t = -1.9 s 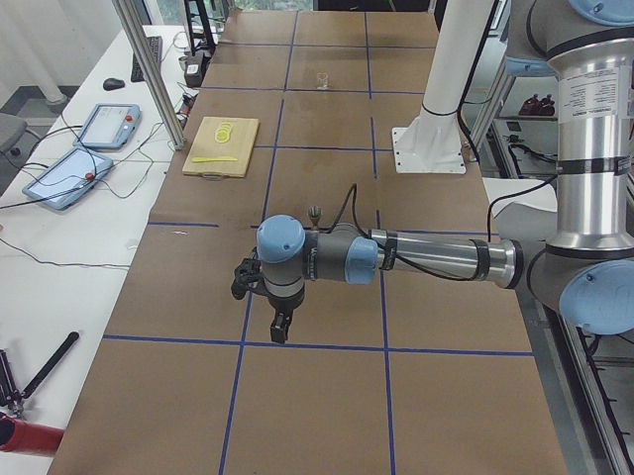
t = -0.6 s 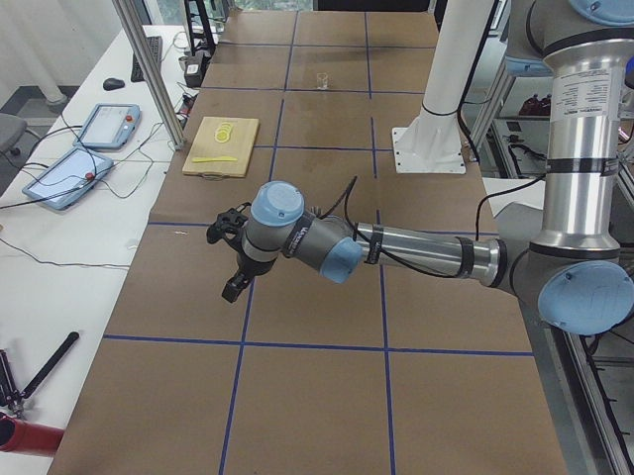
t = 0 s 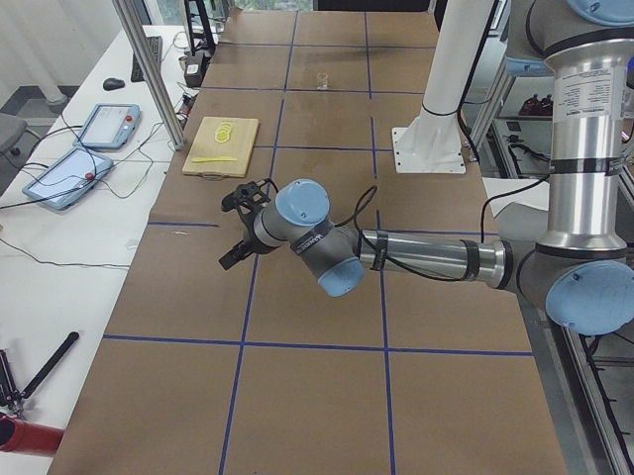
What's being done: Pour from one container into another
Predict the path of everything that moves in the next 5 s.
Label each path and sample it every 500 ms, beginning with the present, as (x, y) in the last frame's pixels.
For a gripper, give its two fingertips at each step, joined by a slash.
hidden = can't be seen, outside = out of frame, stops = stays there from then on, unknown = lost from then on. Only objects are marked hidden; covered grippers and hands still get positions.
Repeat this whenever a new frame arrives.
robot's left gripper: (227, 263)/(255, 243) (240, 231)/(264, 210) (262, 208)/(279, 187) (287, 207)/(298, 186) (306, 216)/(314, 195) (312, 221)/(319, 200) (313, 228)/(319, 208) (312, 231)/(318, 212) (311, 231)/(316, 216) stops

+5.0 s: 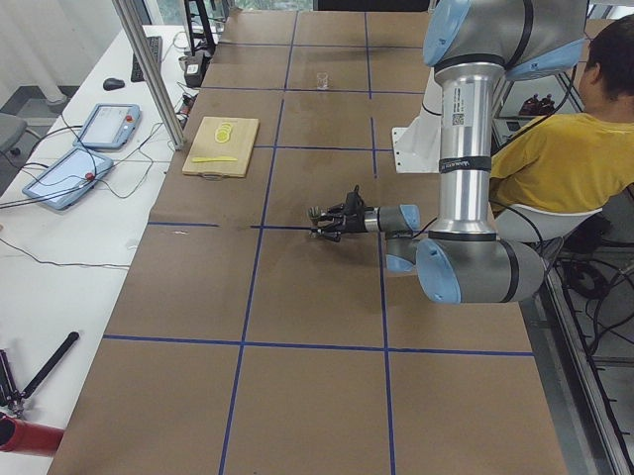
metal jigger: (315, 222) (315, 222) (315, 222) (314, 220) (313, 217) (311, 206) (308, 178) (305, 153) (301, 133) (298, 112) (296, 105)
robot's left gripper: (311, 230)/(314, 219) (310, 229)/(312, 220) (310, 230)/(312, 220) (310, 228)/(312, 220) (310, 223)/(311, 218) (308, 216)/(310, 212) (303, 190)/(307, 187) (301, 153)/(306, 151) (303, 122)/(308, 121) (293, 117)/(299, 116) (292, 115)/(297, 114)

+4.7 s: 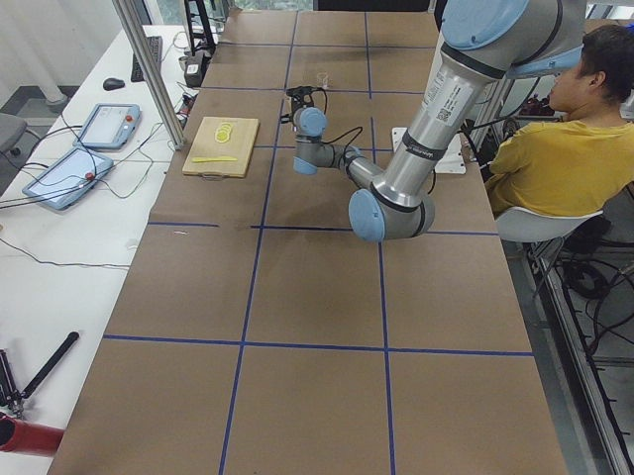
robot's right gripper: outside outside (309, 12)/(308, 5) (309, 32)/(309, 24) (312, 46)/(313, 37) (315, 60)/(316, 49) (317, 70)/(318, 57) (318, 77)/(319, 64) (318, 84)/(318, 70) stops

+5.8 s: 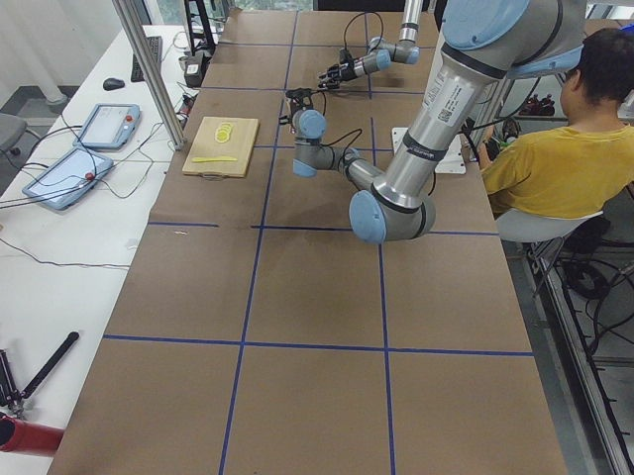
small clear glass cup: (322, 81) (321, 79) (313, 75) (294, 70) (274, 65) (262, 65) (273, 69) (284, 73) (290, 75) stops
robot's right gripper: (317, 86)/(318, 79) (316, 85)/(317, 79) (312, 80)/(312, 73) (292, 75)/(292, 67) (266, 71)/(266, 63) (252, 70)/(250, 60) (267, 73)/(264, 61) (281, 82)/(278, 69) stops

